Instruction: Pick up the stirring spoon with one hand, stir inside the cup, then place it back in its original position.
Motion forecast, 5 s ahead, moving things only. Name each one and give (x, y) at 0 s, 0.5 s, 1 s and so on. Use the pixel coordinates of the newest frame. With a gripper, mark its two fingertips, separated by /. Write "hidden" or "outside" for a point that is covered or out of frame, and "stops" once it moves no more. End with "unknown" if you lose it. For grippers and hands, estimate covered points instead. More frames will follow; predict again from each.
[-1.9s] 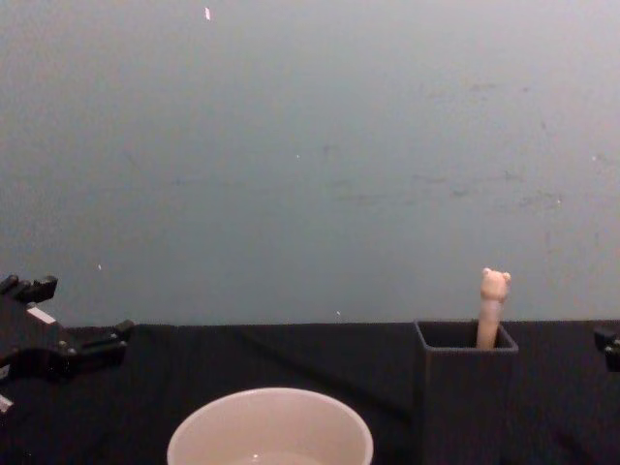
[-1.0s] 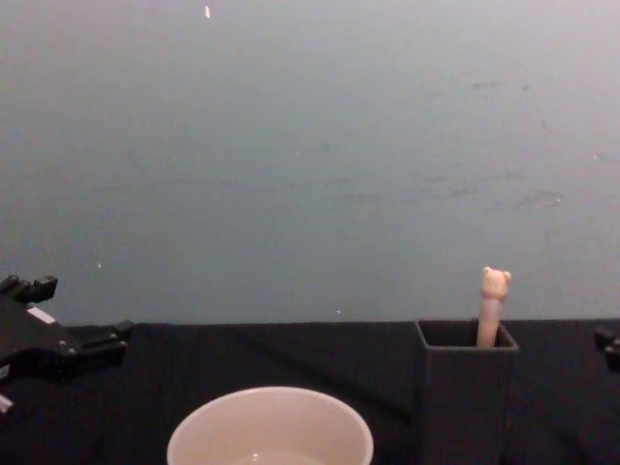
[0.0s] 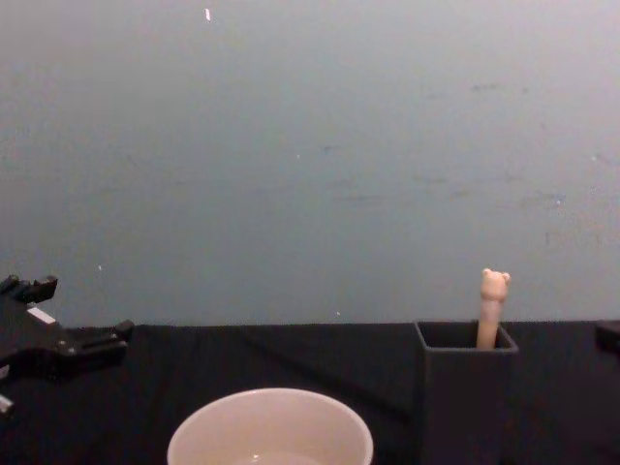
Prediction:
metal spoon with pink bear handle: (482, 368) (482, 368) (482, 368) (482, 368) (482, 368) (482, 368) (482, 368) (490, 367) (494, 366) (482, 356) (475, 313)
robot's right gripper: (605, 334)/outside (548, 331)/(606, 291) (495, 308)/(552, 280) (477, 309)/(534, 285) (469, 312)/(526, 289) (470, 312)/(527, 289) (477, 307)/(517, 291) (494, 302)/(507, 296) (495, 302)/(507, 297) (485, 294)/(497, 290) (481, 241)/(493, 239)

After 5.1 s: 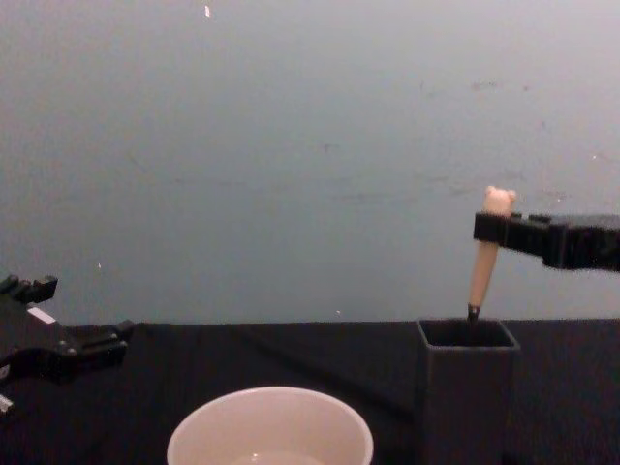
metal spoon with pink bear handle: (475, 302) (470, 217) (397, 210) (331, 287) (299, 369) (264, 392) (253, 378) (301, 372) (304, 386) (261, 394) (262, 369)
robot's right gripper: (484, 226)/(496, 224) (491, 136)/(503, 137) (428, 109)/(441, 112) (335, 208)/(348, 208) (300, 289)/(314, 285) (261, 318)/(275, 311) (242, 308)/(257, 301) (302, 299)/(316, 293) (309, 316)/(322, 309) (249, 315)/(265, 308) (251, 295)/(266, 289)

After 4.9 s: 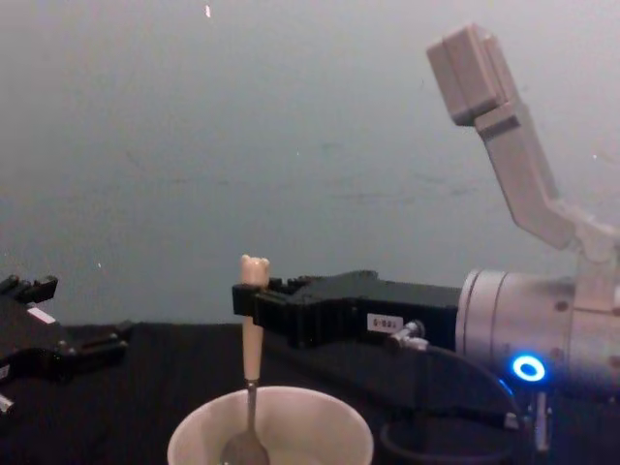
metal spoon with pink bear handle: (252, 372) (301, 359) (301, 385) (271, 388) (279, 379) (288, 396) (288, 407) (252, 393) (277, 390) (303, 387) (302, 361)
robot's right gripper: (244, 297)/(259, 292) (291, 287)/(305, 282) (291, 312)/(305, 305) (255, 313)/(270, 306) (276, 303)/(290, 297) (304, 320)/(318, 313) (272, 336)/(286, 328) (240, 318)/(255, 311) (267, 305)/(281, 299) (300, 312)/(314, 306) (294, 290)/(308, 285)

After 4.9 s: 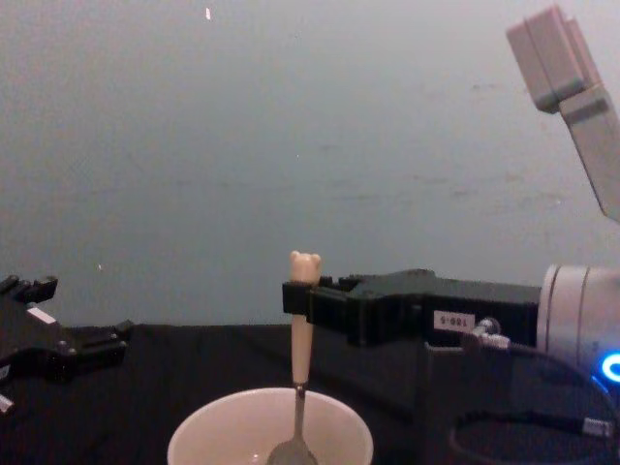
metal spoon with pink bear handle: (299, 374) (311, 309) (311, 319) (320, 306) (336, 282) (382, 216) (435, 167) (489, 179) (499, 230) (488, 271) (479, 311)
robot's right gripper: (293, 295)/(308, 289) (312, 228)/(327, 225) (310, 238)/(325, 235) (311, 252)/(326, 250) (343, 205)/(358, 206) (401, 135)/(414, 139) (461, 86)/(474, 92) (514, 97)/(526, 102) (517, 151)/(529, 153) (500, 197)/(513, 197) (485, 236)/(498, 234)

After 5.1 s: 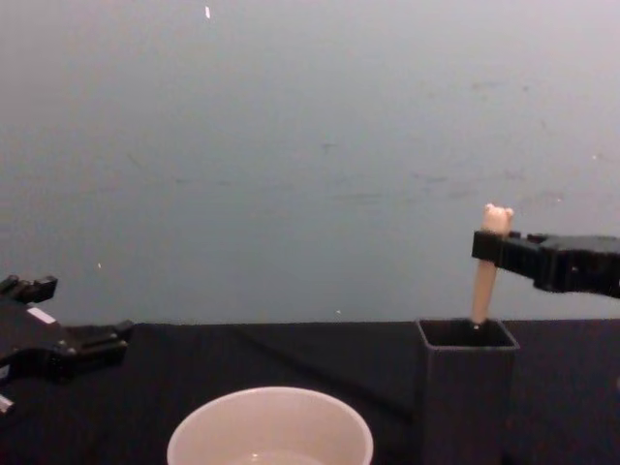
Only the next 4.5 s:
metal spoon with pink bear handle: (479, 318) (476, 340) (474, 352) (475, 355) (478, 368) stops
robot's right gripper: (483, 243)/(496, 241) (475, 274)/(488, 272) (476, 285)/(489, 282) (476, 284)/(490, 281) (459, 285)/(499, 277) (454, 279)/(514, 266) (526, 153)/(602, 147) (562, 287)/outside (559, 362)/outside (559, 359)/outside

